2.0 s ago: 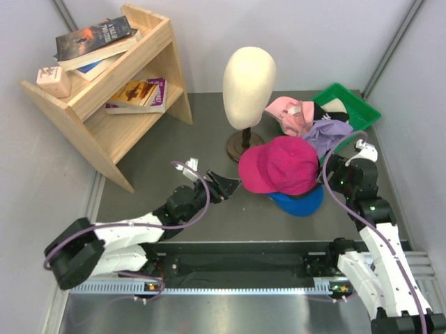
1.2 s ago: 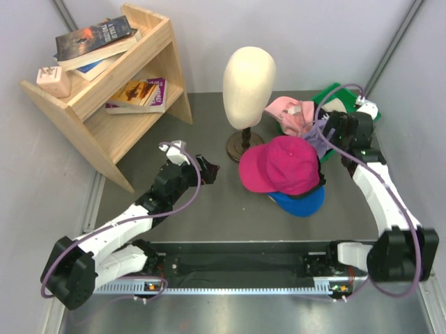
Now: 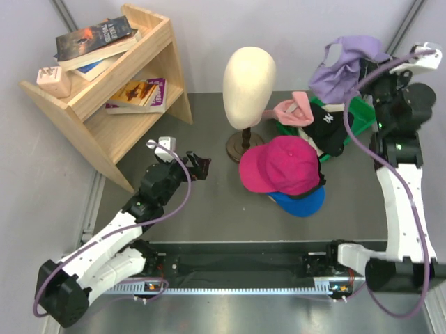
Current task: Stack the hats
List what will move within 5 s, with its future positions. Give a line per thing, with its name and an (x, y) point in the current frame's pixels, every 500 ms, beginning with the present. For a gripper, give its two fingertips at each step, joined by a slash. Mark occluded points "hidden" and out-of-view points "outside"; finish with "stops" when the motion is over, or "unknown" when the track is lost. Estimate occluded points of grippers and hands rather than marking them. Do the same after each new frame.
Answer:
purple LA cap: (345, 68) (289, 105) (248, 131) (247, 131) (234, 151) (240, 176) (239, 202) (239, 208) (250, 184) (261, 160) (277, 159)
robot's left gripper: (188, 158)/(209, 158) (207, 147)/(223, 156) (231, 140)/(244, 157) (238, 153)/(238, 153) (231, 148)/(231, 148) (237, 180)/(237, 180) (235, 203)/(235, 203) (235, 199)/(235, 199) (224, 154)/(238, 176) (202, 153)/(221, 164) (229, 165)/(240, 176)
robot's right gripper: (362, 58)/(363, 58) (309, 86)/(309, 86) (258, 115)/(258, 115) (258, 115)/(258, 115) (253, 129)/(269, 120) (262, 172)/(277, 139) (254, 204)/(251, 169) (251, 201)/(251, 201) (259, 161)/(259, 160) (270, 135)/(270, 134) (297, 139)/(297, 139)

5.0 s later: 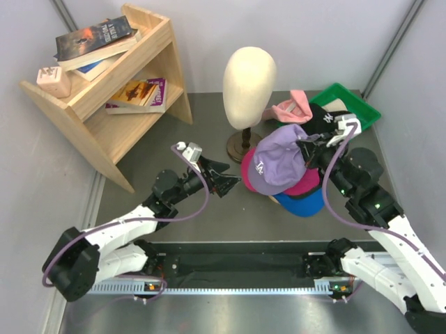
purple LA cap: (279, 159) (287, 161) (290, 161) (292, 160) (292, 159) (293, 159) (291, 159) (285, 160) (280, 160) stops
robot's left gripper: (230, 166)/(241, 177) (239, 168)/(247, 177) (245, 176)/(253, 180) (254, 176)/(262, 180) (254, 168)/(259, 170) (257, 172)/(258, 172) (253, 168)/(253, 168) (243, 164)/(243, 164) (236, 165)/(236, 165) stops
robot's right gripper: (299, 139)/(300, 139) (320, 142)/(320, 142) (324, 143)/(324, 143) (324, 143)/(324, 143) (324, 144)/(325, 144) (324, 146)/(324, 146) (325, 150)/(325, 150) (318, 154)/(328, 155) (321, 152)/(343, 153) (319, 154)/(331, 156) (328, 156)/(328, 156)

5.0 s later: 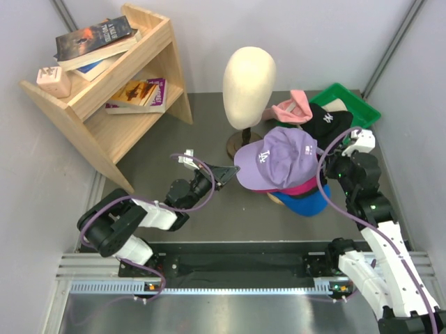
robot's left gripper: (238, 167)/(238, 167) (238, 167)/(238, 167) (242, 166)/(242, 166) (241, 168)/(241, 168) (243, 169)/(244, 169) (246, 171)/(246, 171) (236, 186)/(236, 186) (210, 167)/(224, 164) (193, 166)/(213, 163) (186, 160)/(208, 158) (184, 159)/(206, 157)
robot's right gripper: (328, 156)/(328, 156) (325, 161)/(325, 161) (325, 162)/(325, 162) (326, 163)/(326, 163) (326, 165)/(326, 165) (325, 166)/(325, 166) (324, 170)/(325, 171) (324, 163)/(350, 171) (338, 135)/(367, 144) (338, 129)/(359, 137) (344, 130)/(344, 130)

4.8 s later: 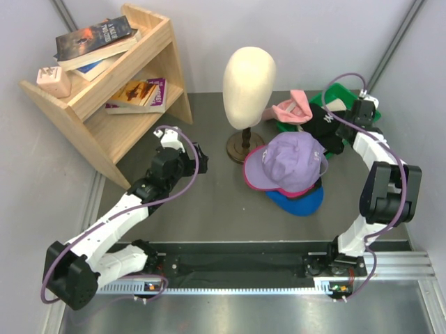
black NY cap: (326, 127) (325, 115) (325, 103) (304, 122) (287, 143) (285, 153) (287, 155) (288, 153) (287, 154) (282, 157) (283, 148)
robot's left gripper: (184, 159)/(206, 157) (183, 158)/(205, 156) (186, 154)/(208, 154) (204, 142)/(219, 143) (221, 148)/(229, 147) (244, 164)/(251, 162) (252, 160)/(256, 158) (259, 159)/(259, 159) (254, 158)/(254, 158) (246, 167)/(246, 167) (232, 162)/(232, 162)
robot's right gripper: (343, 132)/(344, 132) (369, 86)/(369, 86) (349, 73)/(349, 73) (301, 110)/(301, 110) (277, 136)/(277, 136) (306, 144)/(306, 144) (308, 149)/(308, 149) (313, 150)/(314, 150) (314, 148)/(319, 146) (303, 143)/(332, 137) (299, 143)/(327, 140)

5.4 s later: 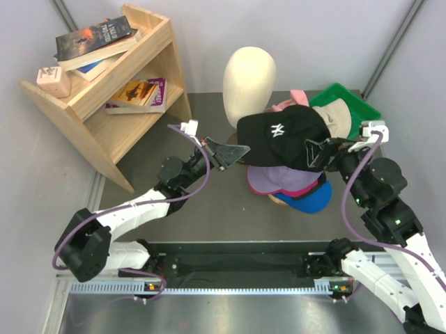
black NY cap: (284, 138) (292, 144) (290, 153) (282, 159) (280, 161) (282, 162) stops
robot's left gripper: (249, 147)/(249, 147) (275, 149)/(275, 149) (256, 160)/(256, 160) (247, 168)/(247, 168) (245, 173)/(245, 173) (247, 174)/(247, 174) (247, 173)/(247, 173) (247, 174)/(247, 174) (248, 177)/(248, 177) (248, 180)/(250, 178) (240, 192)/(247, 189)
robot's right gripper: (307, 140)/(336, 137) (319, 136)/(349, 134) (321, 136)/(351, 135) (314, 137)/(344, 136) (302, 143)/(329, 141) (314, 136)/(338, 138) (316, 146)/(335, 150) (321, 151)/(324, 151) (321, 152)/(321, 152) (323, 152)/(323, 152) (323, 153)/(325, 154)

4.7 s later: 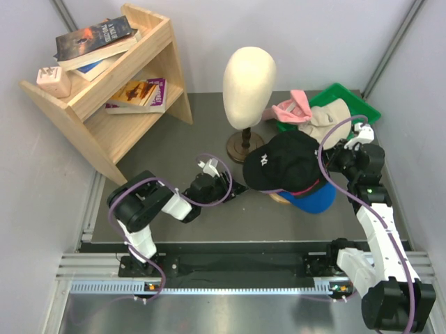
beige bucket hat: (325, 123) (325, 123) (325, 123) (325, 125) (324, 127) (324, 127) (327, 121) (332, 113) (338, 95) (350, 83) (343, 77)
robot's left gripper: (243, 190)/(248, 188) (233, 189)/(243, 185) (202, 177)/(219, 172) (188, 165)/(209, 161) (180, 160)/(201, 154) (176, 159)/(196, 152) (173, 157)/(193, 150) (174, 158)/(194, 151) (177, 158)/(197, 152) (181, 154)/(201, 149) (190, 113)/(208, 113)
robot's right gripper: (323, 152)/(323, 152) (321, 155)/(334, 157) (328, 148)/(351, 152) (329, 111)/(351, 118) (316, 119)/(332, 128) (321, 124)/(321, 124) (328, 106)/(328, 106) (332, 104)/(332, 105) (355, 63)/(355, 63) (370, 48)/(370, 48) (335, 41)/(335, 41)

